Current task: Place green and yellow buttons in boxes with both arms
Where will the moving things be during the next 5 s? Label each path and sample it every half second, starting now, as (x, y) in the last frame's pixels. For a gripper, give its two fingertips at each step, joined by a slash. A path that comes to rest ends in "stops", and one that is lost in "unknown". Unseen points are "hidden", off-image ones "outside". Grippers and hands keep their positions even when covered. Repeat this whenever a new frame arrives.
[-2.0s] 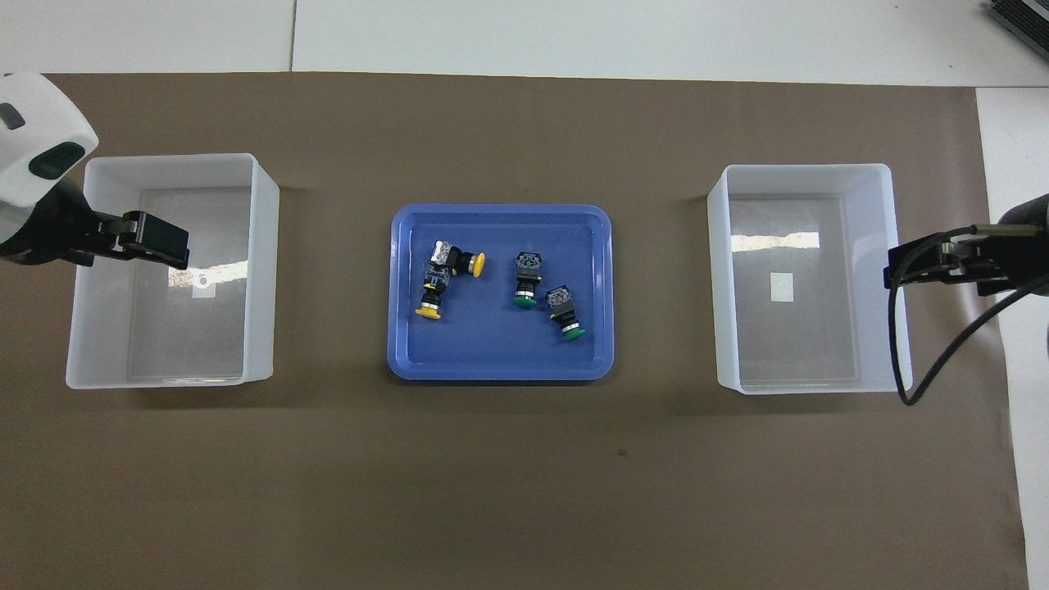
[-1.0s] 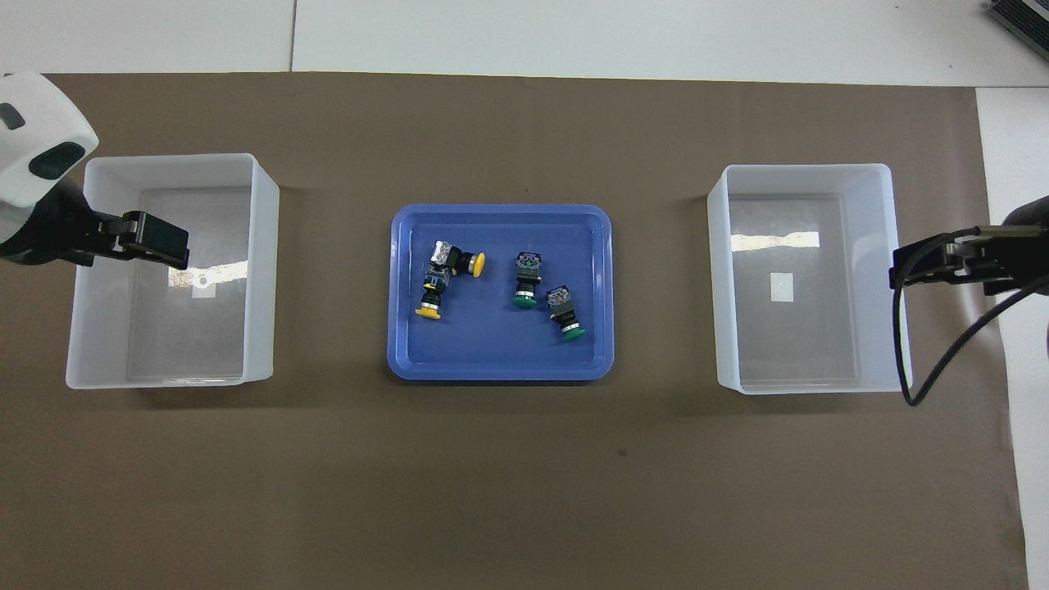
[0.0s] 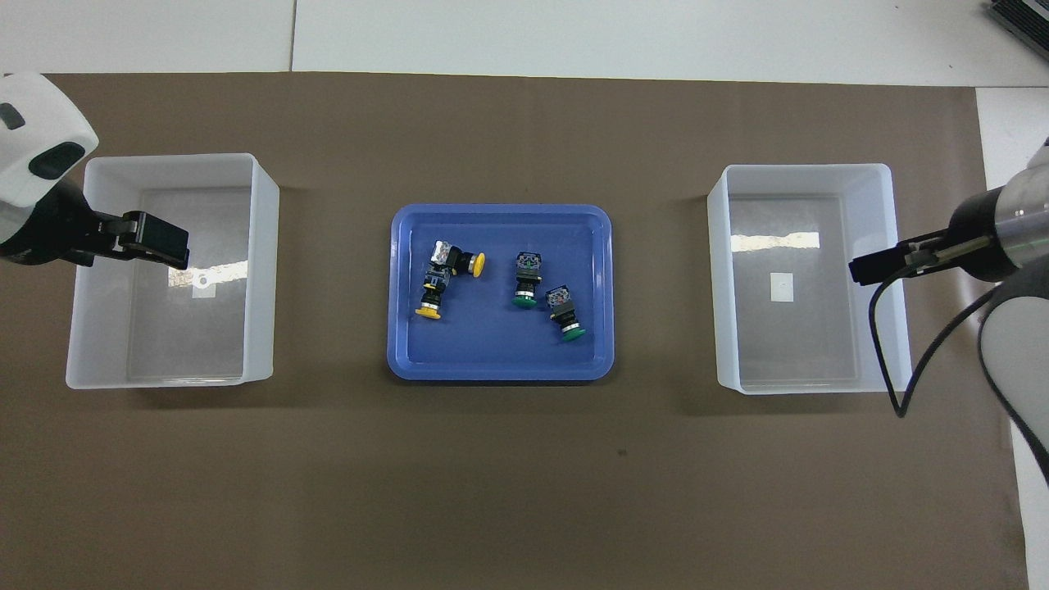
yellow push button: (433, 295) (433, 295) (433, 295) (433, 295) (433, 295) (433, 295) (433, 295) (421, 289) (344, 250) (240, 233) (196, 251)
green push button: (564, 313) (564, 313) (564, 313) (564, 313) (566, 309) (588, 290) (696, 247) (789, 238) (781, 248) (777, 252) hidden
robot's left gripper: (178, 257)/(89, 255) (179, 257)/(89, 255) (236, 265)/(150, 256) (368, 292)/(297, 279) (415, 271)/(352, 264) (443, 277)/(385, 269) (456, 292)/(402, 283) (439, 297)/(420, 294) (396, 269)/(375, 267) (258, 233)/(234, 234) (202, 253)/(181, 253)
robot's right gripper: (818, 248)/(755, 278) (644, 261)/(596, 299) (607, 274)/(564, 313) (589, 286)/(552, 322) (577, 293)/(557, 312) (618, 259)/(594, 277) (772, 219)/(749, 240) (796, 224)/(774, 244) (808, 226)/(770, 260) (821, 197)/(765, 226) (696, 225)/(635, 224)

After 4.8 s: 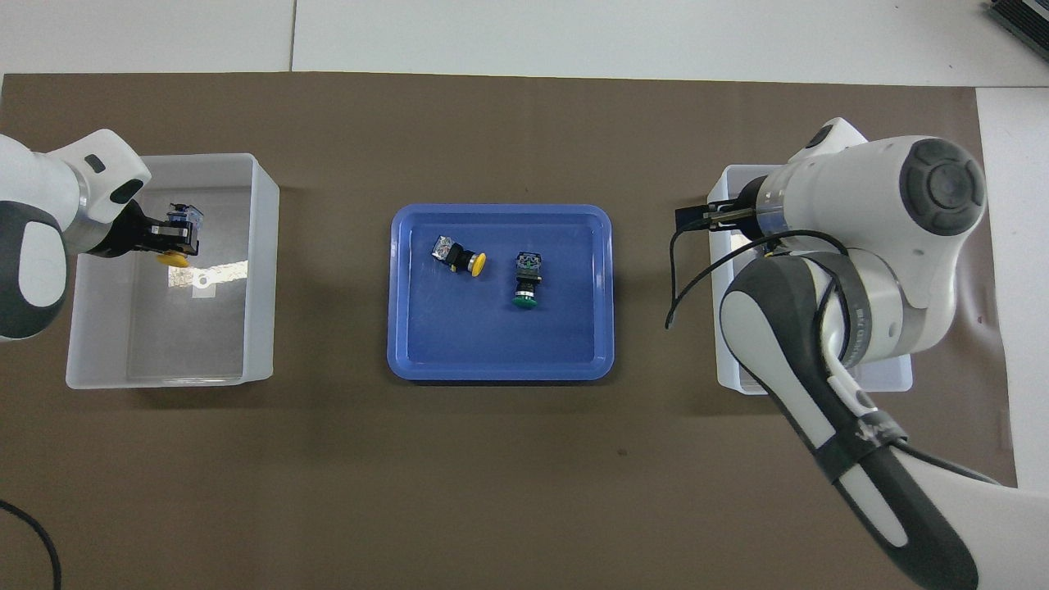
yellow push button: (179, 236) (224, 275) (221, 274) hidden hidden (221, 274) (221, 274) (221, 274) (221, 274) hidden (221, 274)
yellow push button: (459, 257) (459, 257) (459, 257) (459, 257) (459, 257) (459, 257) (459, 257) (459, 258) (458, 257) (423, 225) (326, 198)
green push button: (526, 279) (526, 279) (526, 279) (534, 275) (568, 260) (671, 245) (775, 269) (770, 291) (767, 300) stops
robot's left gripper: (190, 244)/(167, 243) (225, 269)/(189, 269) (226, 246)/(161, 250) (331, 215)/(272, 245) (400, 200)/(368, 253) (457, 227)/(432, 277) (462, 230)/(438, 279) (463, 243)/(450, 272) (462, 243)/(451, 266) (414, 193)/(401, 220) (294, 185)/(272, 208)
robot's right gripper: (749, 211)/(687, 218) (615, 239)/(555, 233) (556, 252)/(501, 251) (536, 263)/(510, 263) (591, 233)/(565, 231) (704, 209)/(675, 211) (780, 239)/(757, 252) (777, 269)/(758, 284) (795, 253)/(759, 278) (840, 218)/(779, 239) (905, 238)/(828, 241)

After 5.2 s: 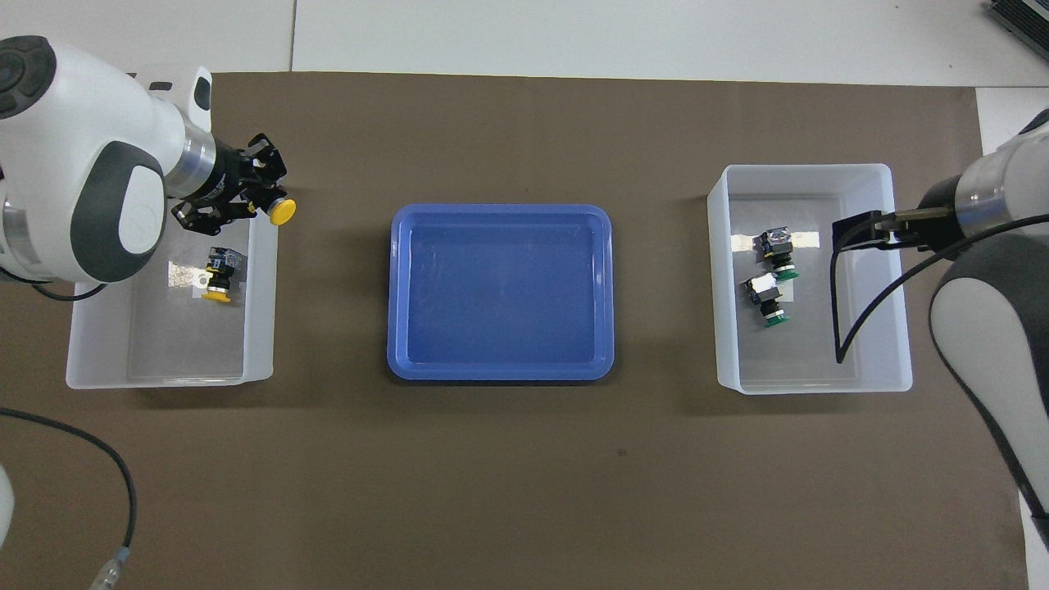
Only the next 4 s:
yellow push button: (264, 198) (137, 239) (160, 282) (170, 288) stops
robot's left gripper: (238, 197)/(212, 215) (151, 235)/(121, 243) (176, 281)/(148, 283) (168, 270)/(115, 270) (187, 243)/(121, 237) (134, 274)/(43, 265) (124, 285)/(29, 276) (138, 286)/(43, 274) (120, 280)/(25, 271)
robot's right gripper: (968, 251)/(881, 250) (997, 293)/(906, 285) (1021, 290)/(927, 284) (1016, 288)/(923, 284) stops

